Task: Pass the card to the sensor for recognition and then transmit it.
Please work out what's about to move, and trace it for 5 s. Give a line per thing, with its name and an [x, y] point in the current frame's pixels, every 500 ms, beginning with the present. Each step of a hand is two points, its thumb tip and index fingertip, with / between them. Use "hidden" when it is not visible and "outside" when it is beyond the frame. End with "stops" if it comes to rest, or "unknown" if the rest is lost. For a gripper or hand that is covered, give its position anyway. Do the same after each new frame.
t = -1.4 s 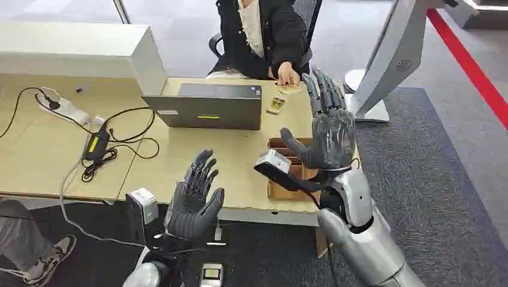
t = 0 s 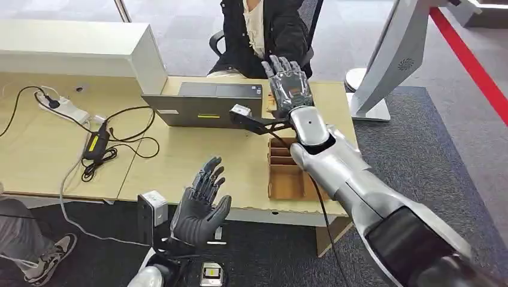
yellow card: hidden hidden hidden [282, 92] [286, 93] [316, 134] [337, 148] [353, 153] [364, 156] [357, 165] [349, 174]
left robot hand: [228, 198]/[219, 159] [227, 197]/[218, 158] [225, 196]/[216, 157] [225, 195]/[215, 158] [221, 196]/[211, 160] [217, 202]/[206, 166] [218, 204]/[208, 167] [221, 205]/[212, 167] stops
right robot hand: [268, 97]/[264, 63] [273, 94]/[270, 67] [277, 91]/[277, 71] [281, 89]/[280, 74] [284, 95]/[285, 82] [313, 137]/[316, 123] [332, 150]/[336, 137] [348, 153]/[353, 142] [357, 156]/[363, 146] [351, 164]/[356, 155] [344, 171]/[348, 163]
human hand on the right: outside outside outside [276, 84]/[283, 87] [279, 83]/[284, 87] [323, 90]/[330, 95] [315, 94]/[323, 100] [292, 96]/[299, 104] [275, 98]/[281, 108] [274, 96]/[278, 106] [275, 93]/[279, 104]
middle human hand: outside outside outside outside outside [294, 68]/[299, 75] [293, 68]/[298, 74] [291, 68]/[296, 74] [284, 69]/[289, 74] [287, 71]/[291, 75] [292, 72]/[296, 75]

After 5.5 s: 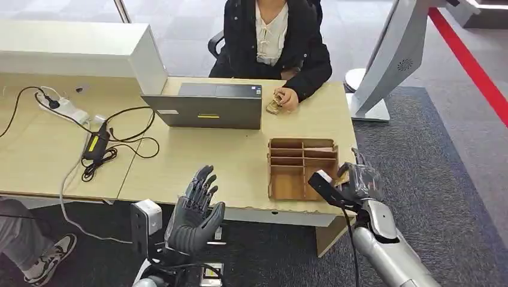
yellow card: [344, 179] [344, 178] [349, 172] [353, 166] [357, 161] [359, 158] [355, 164] [354, 154] [340, 131] [312, 107] [308, 117]
yellow patterned card: [277, 100] [277, 100] [278, 100] [282, 100] [286, 101] [291, 103] [299, 109] [300, 110] [301, 110] hidden [302, 110]
left robot hand: [221, 204]/[211, 166] [220, 205]/[210, 168] [221, 205]/[211, 167] [221, 205]/[212, 168] [222, 206]/[212, 168] [222, 207]/[213, 169] [223, 209]/[213, 171] [224, 210]/[215, 173] [234, 210]/[226, 170] [240, 204]/[234, 164] [241, 205]/[235, 166]
right robot hand: [338, 175]/[342, 167] [338, 174]/[342, 166] [344, 170]/[348, 162] [347, 165]/[352, 156] [350, 159]/[356, 150] [352, 157]/[358, 148] [349, 163]/[353, 155] [346, 155]/[345, 147] [332, 133]/[329, 125] [308, 110]/[306, 101] [305, 118]/[304, 109]
human hand on the right: [275, 93]/[280, 104] [275, 94]/[279, 104] [276, 94]/[280, 104] [280, 93]/[284, 105] [284, 92]/[288, 106] [289, 94]/[293, 108] [299, 105]/[301, 112] stops

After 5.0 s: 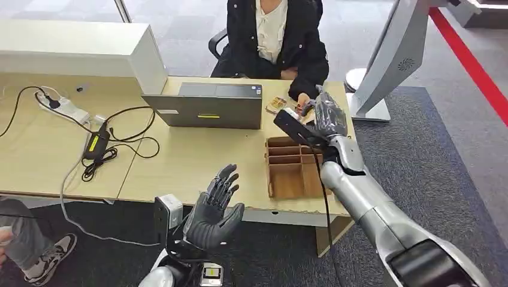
yellow card: [308, 117] [308, 120] [333, 133] [347, 148] [354, 163] [362, 176] [365, 183] [366, 183] [366, 182] [360, 130] [325, 101]
yellow patterned card: [302, 110] [302, 110] [306, 111] [310, 121] [316, 138] [319, 146] [320, 149] stops
left robot hand: [241, 205]/[235, 166] [241, 208]/[235, 168] [237, 211]/[229, 173] [235, 212]/[225, 175] [233, 212]/[224, 176] [233, 212]/[224, 176] [232, 212]/[223, 176] [231, 213]/[223, 176] [230, 213]/[222, 177] [234, 214]/[228, 174] [243, 213]/[238, 171]
right robot hand: [305, 118]/[304, 109] [307, 124]/[305, 116] [330, 137]/[330, 128] [343, 151]/[345, 141] [349, 165]/[352, 156] [356, 178]/[358, 169] [361, 185]/[363, 176] [361, 184]/[362, 176] [360, 183]/[361, 174] [355, 133]/[356, 122] [327, 108]/[323, 95]
human hand on the right: [299, 105]/[302, 114] [299, 105]/[302, 115] [302, 106]/[307, 114] [310, 115]/[315, 124] [321, 130]/[326, 140] [300, 128]/[324, 134] [292, 123]/[318, 129] [288, 110]/[304, 118] [284, 95]/[287, 104] [310, 80]/[329, 98] [300, 75]/[312, 85]
human hand on the left: [9, 229]/[11, 236] outside outside outside outside outside outside outside outside outside [14, 203]/[9, 220]

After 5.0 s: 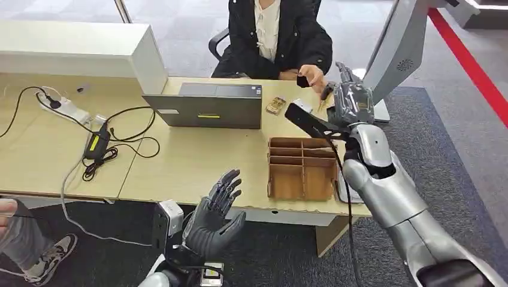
yellow card: [325, 101] [310, 101] [302, 94] [290, 91] [280, 100] [278, 104] [293, 100] [292, 100] stops
stack of yellow cards: [275, 105] [275, 105] [275, 105] [275, 106] [274, 106] [278, 105] [293, 100] stops
left robot hand: [243, 213]/[238, 171] [248, 216]/[244, 174] [248, 218]/[242, 175] [241, 216]/[233, 177] [237, 217]/[230, 180] [236, 218]/[229, 180] [239, 218]/[233, 179] [241, 220]/[236, 180] [240, 219]/[234, 179] stops
right robot hand: [327, 108]/[323, 95] [310, 107]/[307, 94] [306, 105]/[301, 89] [298, 113]/[304, 77] [298, 155]/[305, 112] [299, 178]/[304, 131] [295, 169]/[295, 122] [291, 170]/[289, 125] [290, 165]/[288, 121] [295, 160]/[295, 115] [308, 158]/[311, 113]
human hand on the right: [300, 75]/[312, 85] [291, 88]/[304, 98] [297, 82]/[300, 94] [286, 87]/[290, 92] [276, 95]/[282, 101] [274, 98]/[281, 106] [287, 91]/[295, 105] stops
human hand on the left: [14, 203]/[9, 220] [26, 212]/[20, 230] outside outside outside outside outside [6, 254]/[4, 263] [11, 258]/[7, 269] [10, 274]/[8, 282] outside

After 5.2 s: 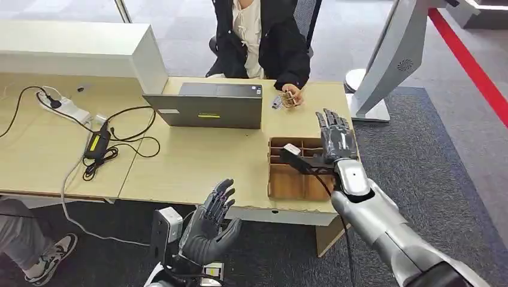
right robot hand: [314, 157]/[317, 113] [320, 157]/[324, 112] [315, 159]/[318, 116] [317, 151]/[314, 130] [317, 148]/[315, 133] [315, 147]/[316, 125] [309, 152]/[321, 104] [304, 160]/[311, 115] [305, 168]/[306, 124] [312, 164]/[312, 121] [308, 169]/[310, 124]
human hand on the left: outside outside outside outside outside outside outside outside outside [3, 277]/[2, 283] [12, 267]/[8, 277]

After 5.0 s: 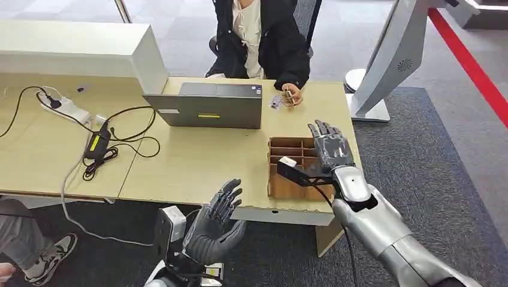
yellow card: [289, 98] [289, 98] [289, 98] [288, 98] [287, 98] [287, 99] [279, 102] [279, 102] [279, 101] hidden hidden
yellow patterned card: hidden hidden hidden [320, 150] [319, 147] [318, 146] [326, 125] [326, 110] [320, 97] [300, 91] [291, 91]
stack of yellow cards: [290, 98] [290, 98] [289, 98] [289, 98] [287, 98] [287, 99] [280, 103] [279, 103] [279, 103] hidden hidden
left robot hand: [244, 221]/[240, 180] [246, 223]/[242, 182] [247, 224]/[243, 183] [248, 225]/[245, 184] [248, 227]/[245, 185] [248, 227]/[245, 186] [252, 227]/[250, 184] [258, 227]/[256, 183] [263, 227]/[263, 183] [267, 229]/[267, 185] [268, 233]/[267, 189]
right robot hand: [308, 169]/[310, 124] [306, 166]/[306, 122] [311, 161]/[311, 120] [320, 155]/[318, 119] [317, 148]/[318, 134] [316, 147]/[317, 136] [326, 128]/[325, 114] [327, 113]/[325, 99] [322, 100]/[319, 86] [302, 96]/[300, 78] [298, 104]/[298, 77]
human hand on the right: [284, 90]/[293, 102] [284, 90]/[293, 102] [284, 90]/[293, 102] [284, 90]/[292, 101] [284, 90]/[291, 101] [283, 90]/[290, 101] [280, 96]/[285, 106] [294, 90]/[304, 97] [307, 83]/[320, 88] [299, 87]/[304, 93] [292, 84]/[290, 95]
human hand on the left: [12, 267]/[8, 277] [11, 269]/[7, 279] [9, 275]/[6, 283] [6, 279]/[4, 285] [10, 274]/[8, 283] [3, 263]/[2, 272] outside outside [15, 179]/[11, 193] [27, 184]/[20, 198] [31, 190]/[23, 205]

